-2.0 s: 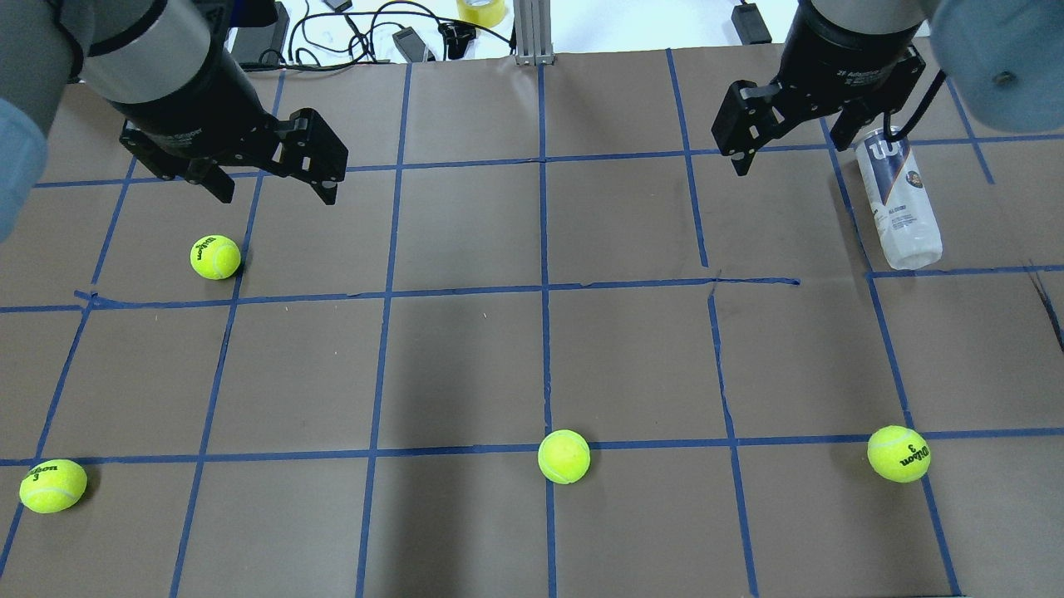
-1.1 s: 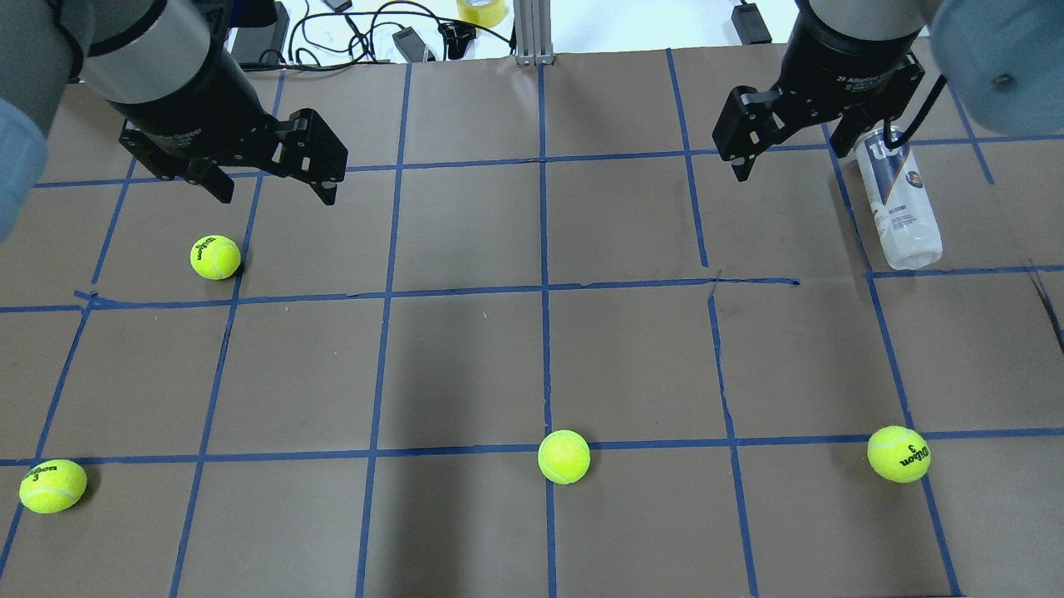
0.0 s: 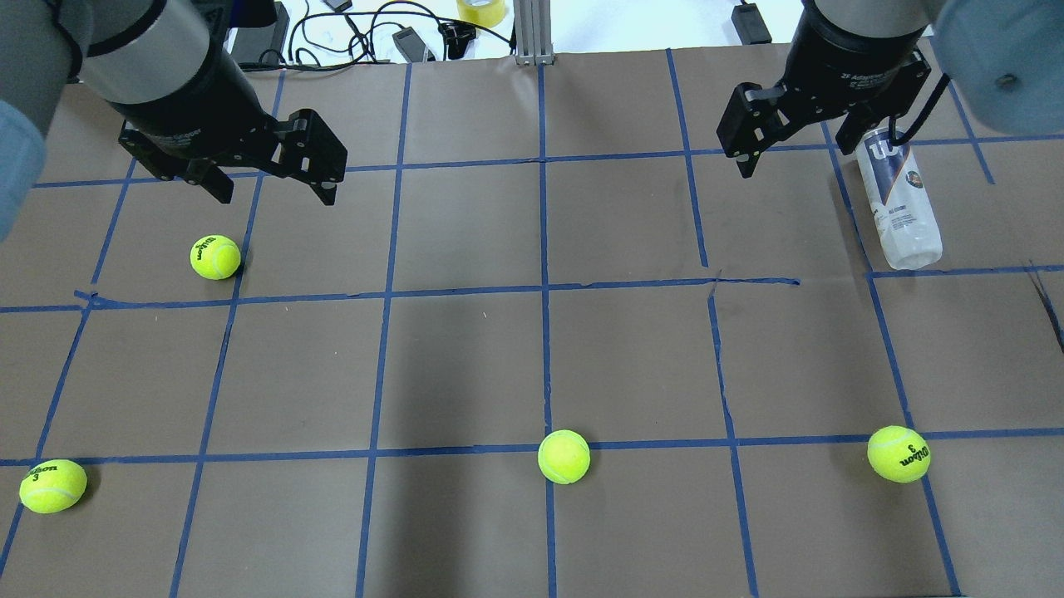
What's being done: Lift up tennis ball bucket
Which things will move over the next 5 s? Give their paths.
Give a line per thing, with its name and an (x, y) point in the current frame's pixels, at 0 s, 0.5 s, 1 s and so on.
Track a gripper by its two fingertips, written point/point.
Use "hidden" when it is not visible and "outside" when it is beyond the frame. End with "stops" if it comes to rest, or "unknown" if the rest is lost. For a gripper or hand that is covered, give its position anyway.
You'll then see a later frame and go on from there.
robot's right gripper: (746, 169)/(837, 149) (748, 166)/(840, 146) (749, 166)/(840, 146) (748, 167)/(840, 147) (749, 167)/(841, 146) (750, 169)/(841, 148) (750, 168)/(842, 147) (751, 165)/(843, 145) (787, 149)/(880, 136) (866, 112)/(949, 112) (891, 101)/(960, 102)

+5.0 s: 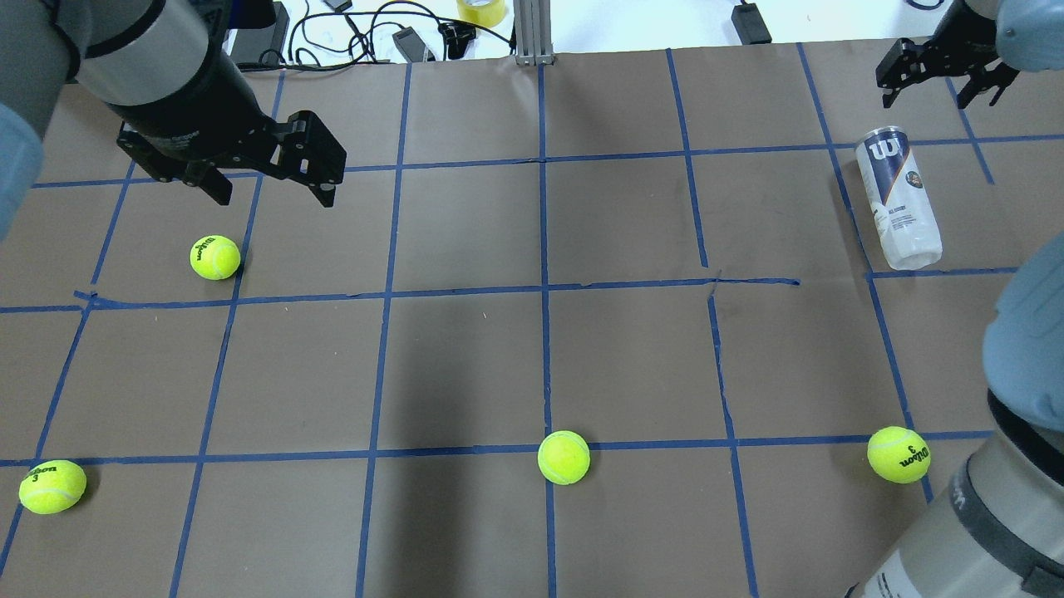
white and blue tennis ball can: (899, 198) (899, 198) (899, 198) (899, 198) (898, 198) (890, 189) (844, 181) (785, 177) (726, 174) (664, 180) (608, 205)
robot's right gripper: (890, 101)/(959, 102) (871, 119)/(933, 118) (862, 146)/(919, 145) (854, 159)/(907, 158) (853, 166)/(894, 164) (850, 152)/(888, 148) (785, 151)/(820, 139) (711, 157)/(741, 138) (657, 162)/(681, 135) (591, 189)/(603, 154) (543, 231)/(547, 194)

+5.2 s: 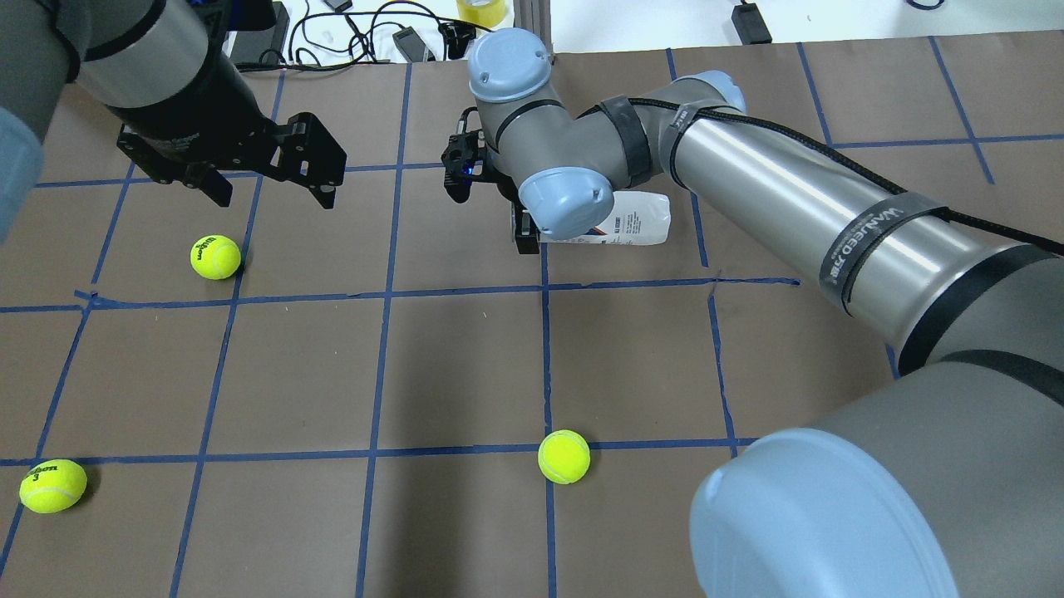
white and blue tennis ball can: (593, 216) (570, 239) (550, 255) (539, 265) (532, 271) stops
robot's left gripper: (233, 199)/(327, 199) (233, 201)/(326, 201) (232, 203)/(326, 202) (232, 203)/(326, 203) (232, 203)/(326, 203) (250, 207)/(340, 204) (318, 237)/(388, 217) (390, 245)/(442, 217) (423, 250)/(466, 222) (454, 267)/(488, 234) (473, 272)/(495, 248)
robot's right gripper: (534, 244)/(536, 207) (516, 267)/(515, 230) (496, 282)/(495, 246) (486, 290)/(485, 254) (478, 288)/(482, 239) (506, 245)/(515, 197) (594, 182)/(612, 136) (646, 160)/(667, 115) (654, 150)/(679, 106) (679, 124)/(726, 90) (726, 113)/(800, 89)

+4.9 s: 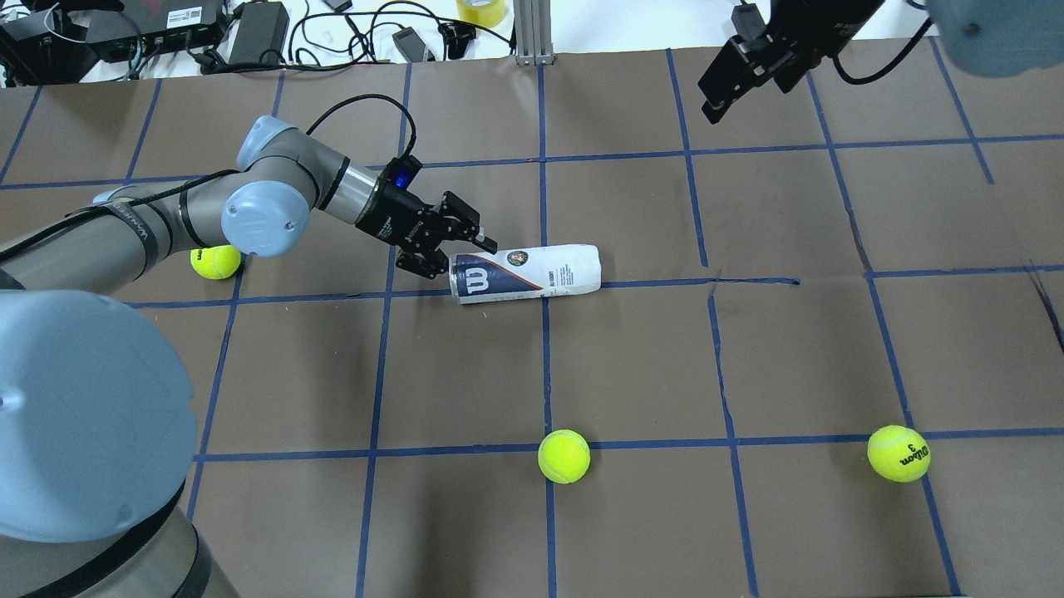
white and blue tennis ball can: (525, 274) (529, 260) (523, 216) (504, 171) (445, 136) (449, 151) (466, 178) (470, 189) stops
robot's left gripper: (466, 275)/(495, 243) (490, 243)/(493, 239) (495, 188)/(497, 184) (484, 137)/(487, 134) (445, 106)/(449, 105) (465, 133)/(469, 133) (482, 163)/(486, 164) (490, 183)/(499, 185) (467, 150)/(518, 162) (440, 102)/(513, 117) (386, 156)/(469, 174)
robot's right gripper: (712, 115)/(779, 88) (759, 110)/(850, 92) (771, 122)/(866, 105) (779, 125)/(875, 108) (778, 127)/(874, 111) (772, 140)/(867, 127) (770, 146)/(865, 138) (781, 146)/(879, 134) stops

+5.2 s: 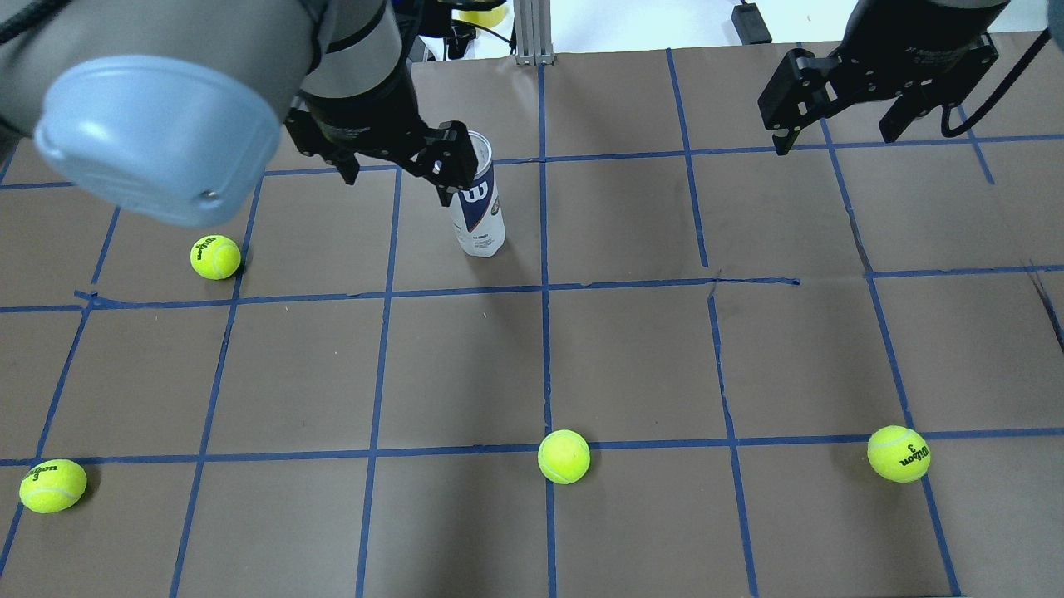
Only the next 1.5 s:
robot's left gripper: (357, 176)/(443, 194) (220, 186)/(316, 192) (199, 160)/(292, 164) (201, 162)/(293, 166)
robot's right gripper: (781, 146)/(879, 135) (772, 109)/(870, 101) (769, 90)/(867, 82) (768, 96)/(864, 89)

